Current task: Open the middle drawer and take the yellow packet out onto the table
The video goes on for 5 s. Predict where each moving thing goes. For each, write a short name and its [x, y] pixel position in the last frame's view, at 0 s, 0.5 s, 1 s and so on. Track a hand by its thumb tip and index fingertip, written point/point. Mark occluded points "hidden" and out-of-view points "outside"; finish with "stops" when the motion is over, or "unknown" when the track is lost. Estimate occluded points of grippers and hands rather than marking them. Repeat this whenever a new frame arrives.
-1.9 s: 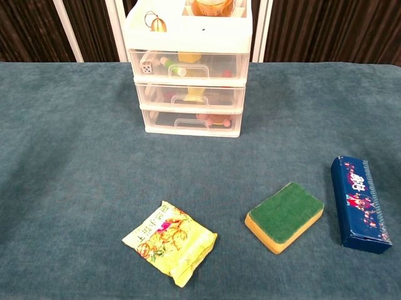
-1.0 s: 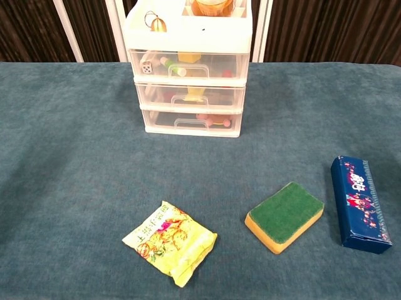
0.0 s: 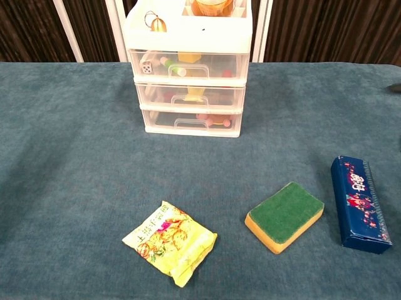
robot hand: [400, 144]/[389, 88] [281, 169]/[269, 116] [268, 170]/[213, 110] [244, 164]/[200, 107] [229, 161]/[191, 106] [218, 156]/[182, 103] [212, 155]/[178, 102] [208, 155]/[175, 102] [206, 154]/[173, 102] [205, 155]/[173, 102] [203, 156]/[170, 104]

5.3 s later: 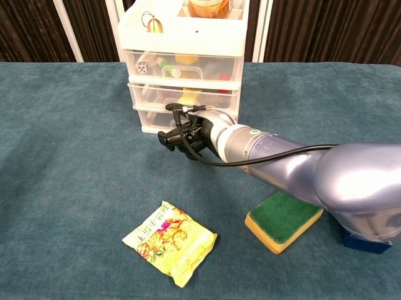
clear plastic drawer: [185, 96] [182, 99] [180, 101] [180, 101] [180, 101] [180, 101] [180, 101] [180, 102] [178, 107] [176, 113] [176, 117]
small yellow packet: [189, 97] [187, 101] [185, 103] [185, 103] [185, 103] [185, 103] [185, 103] [185, 105] [183, 110] [181, 117] [181, 122]
robot hand: [200, 157]/[167, 107] [200, 161]/[163, 109] [205, 164]/[162, 109] [217, 154]/[163, 96] [233, 137]/[176, 84] [235, 136]/[180, 90] [231, 137]/[177, 95] [223, 138]/[170, 100] [220, 139]/[163, 105] [224, 142]/[162, 112] [229, 147]/[163, 118]

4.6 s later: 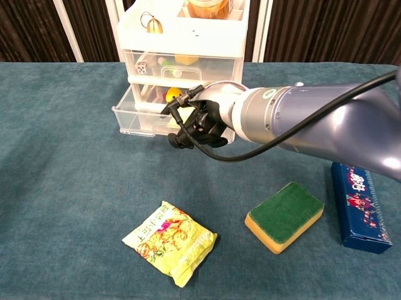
clear plastic drawer: [176, 114] [176, 118] [175, 119] stops
small yellow packet: [180, 118] [181, 123] [180, 125] stops
robot hand: [225, 142]/[162, 113] [230, 148]/[163, 119] [229, 152]/[161, 123] [229, 154]/[160, 127] [230, 135]/[159, 107] [184, 113]/[148, 65] [173, 101]/[136, 59] [173, 111]/[136, 78] [181, 121]/[144, 96] [191, 128]/[153, 109] [193, 129]/[161, 119]

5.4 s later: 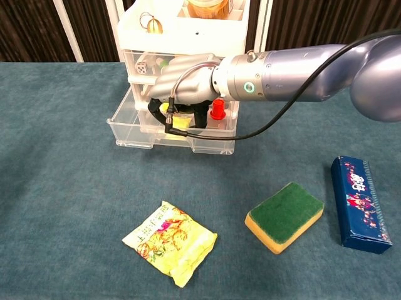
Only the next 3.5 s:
small yellow packet: [179, 128] [179, 127] [180, 121] [189, 88] [273, 84] [288, 116] [290, 143] [292, 151]
robot hand: [192, 128]/[167, 124] [193, 127]/[169, 124] [192, 123]/[169, 118] [200, 94]/[179, 81] [283, 91]/[263, 79] [297, 122]/[279, 112] [313, 129]/[273, 101] outside

